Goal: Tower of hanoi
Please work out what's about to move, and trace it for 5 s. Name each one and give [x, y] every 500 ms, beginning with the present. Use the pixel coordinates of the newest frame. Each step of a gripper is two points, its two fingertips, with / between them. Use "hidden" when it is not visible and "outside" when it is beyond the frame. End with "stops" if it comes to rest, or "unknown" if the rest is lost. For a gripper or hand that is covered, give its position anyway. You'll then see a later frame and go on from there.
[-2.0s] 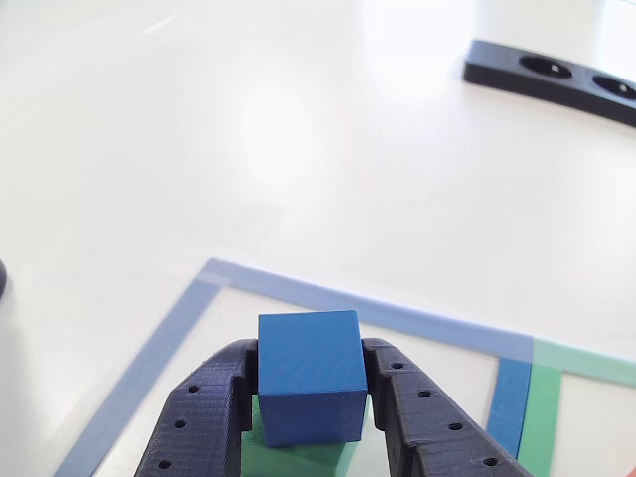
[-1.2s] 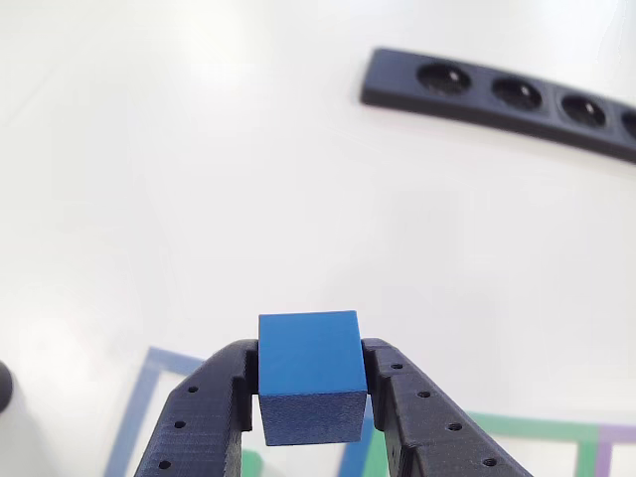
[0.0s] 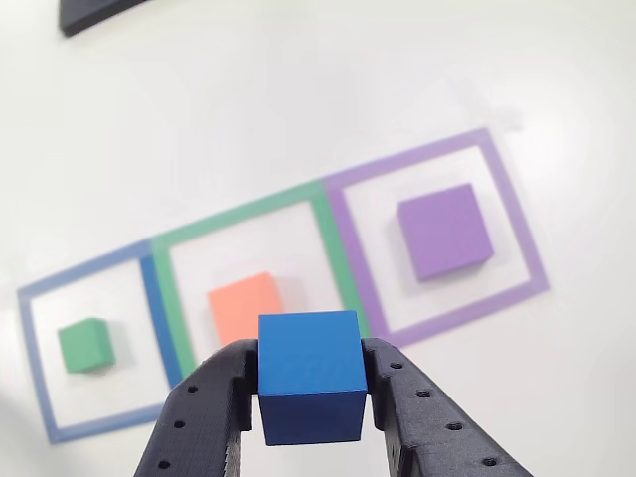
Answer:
blue cube: [312, 377] [312, 377] [312, 377] [312, 377] [312, 377] [312, 383] [301, 406] [322, 370] [436, 249] [560, 204] [630, 224]
green cube: [86, 346] hidden hidden hidden hidden hidden hidden hidden hidden [144, 232] [218, 192]
black robot gripper: [249, 342]/[370, 341] [249, 342]/[370, 341] [249, 342]/[370, 341] [249, 342]/[370, 341] [249, 342]/[370, 341] [207, 344]/[370, 341] [137, 347]/[370, 341] [198, 347]/[370, 341] [305, 345]/[370, 341] [306, 345]/[370, 341] [251, 348]/[370, 341]

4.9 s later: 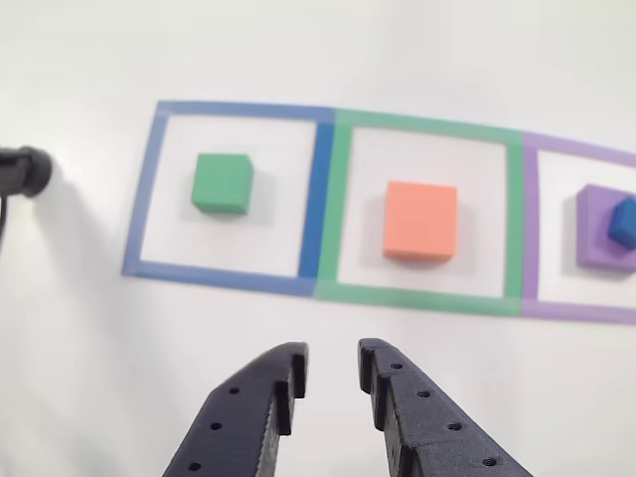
green cube: [223, 184] [201, 225] [173, 296] [178, 331] [211, 355] [227, 380] [226, 388] [241, 376] [268, 379] [271, 385] [275, 390]
black robot gripper: [299, 345]/[370, 341] [61, 359]/[370, 341] [7, 374]/[370, 341] [2, 377]/[370, 341] [2, 377]/[370, 341] [2, 377]/[370, 341] [5, 375]/[370, 341] [29, 368]/[370, 341] [70, 359]/[370, 341] [121, 352]/[370, 341] [172, 345]/[370, 341]

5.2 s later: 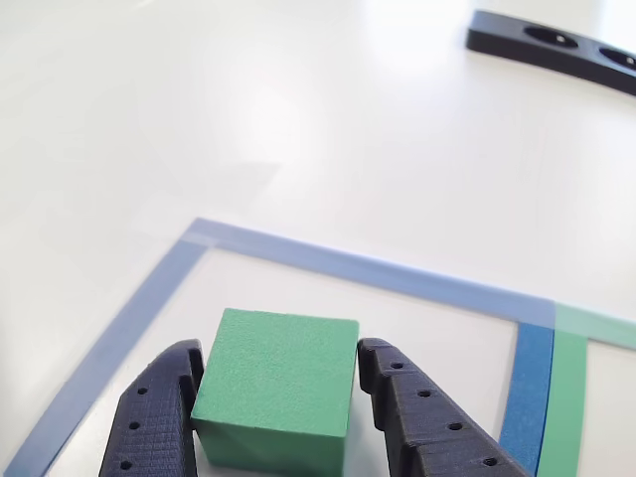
blue cube: hidden hidden hidden hidden [627, 320] [594, 265] [584, 241] [617, 278] hidden hidden hidden
green cube: [276, 393] [288, 383] stops
black robot gripper: [192, 342]/[370, 341] [209, 341]/[370, 341] stops

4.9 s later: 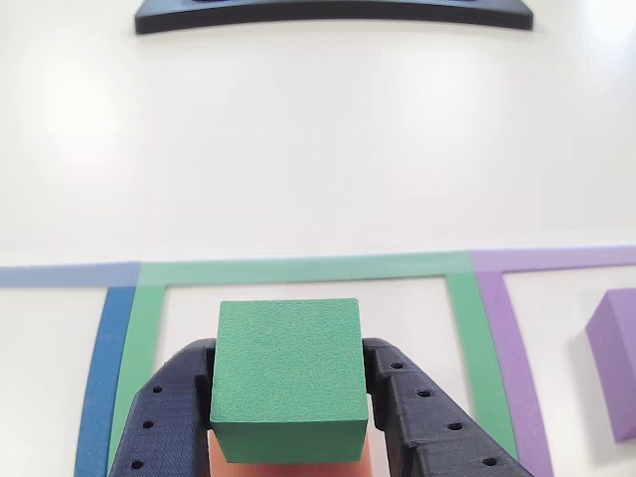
blue cube: hidden hidden hidden hidden hidden [548, 342] [408, 230] [326, 239] [275, 275] [258, 304] [262, 333]
green cube: [288, 380] [288, 380] [288, 380] [290, 397] [282, 453] [229, 423] [179, 342] [74, 379] hidden hidden hidden
black robot gripper: [209, 341]/[370, 341] [209, 341]/[370, 341] [200, 341]/[370, 341] [149, 346]/[370, 341] [135, 352]/[370, 341] [305, 345]/[370, 341] [292, 345]/[370, 341] [208, 344]/[370, 341] [118, 350]/[370, 341] [79, 355]/[370, 341] [78, 355]/[370, 341]

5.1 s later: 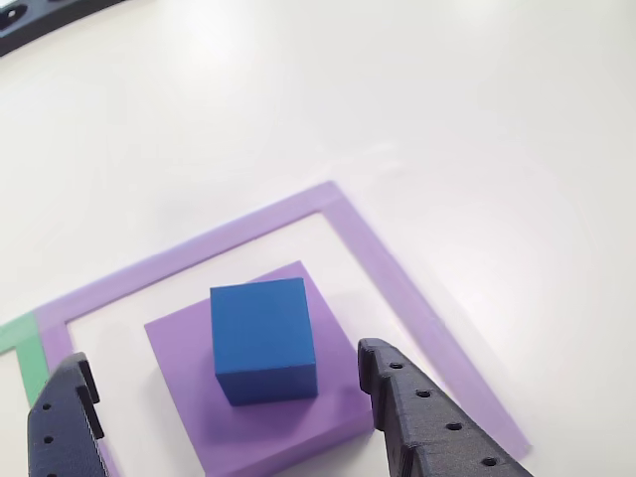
blue cube: [264, 341] [305, 370] [310, 373] [312, 373] [313, 373] [313, 373] [313, 373] [313, 373] [313, 373] [304, 384] [283, 414]
green cube: hidden hidden hidden hidden hidden hidden [331, 242] [328, 310] [324, 378] [315, 426] [296, 441]
black robot gripper: [78, 355]/[370, 341] [128, 347]/[370, 341] [243, 342]/[370, 341] [247, 342]/[370, 341] [248, 342]/[370, 341] [248, 342]/[370, 341] [248, 342]/[370, 341] [248, 342]/[370, 341] [248, 342]/[370, 341] [240, 342]/[370, 341] [221, 342]/[370, 341]

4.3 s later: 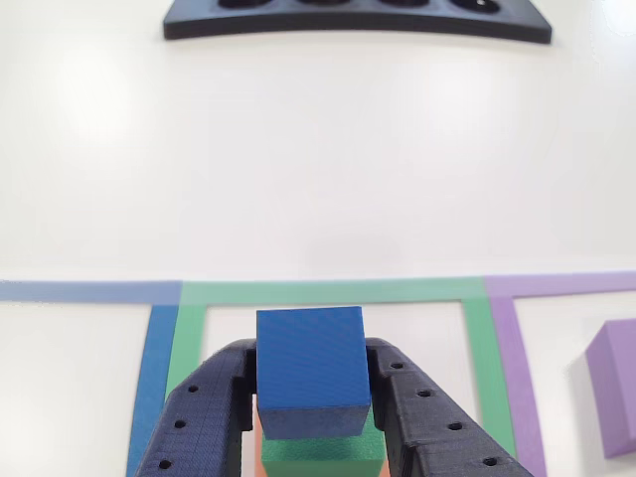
blue cube: [313, 373] [291, 402] [269, 432] [240, 408] [198, 306] [138, 265] [93, 264] hidden hidden hidden hidden
green cube: [322, 419] [304, 435] [285, 451] [258, 418] [217, 312] [158, 268] [114, 266] hidden hidden hidden hidden
black robot gripper: [248, 342]/[370, 341] [229, 342]/[370, 341] [209, 342]/[370, 341] [220, 343]/[370, 341] [279, 344]/[370, 341] [300, 345]/[370, 341] [231, 353]/[370, 341] [66, 373]/[370, 341] [0, 382]/[370, 341] stops

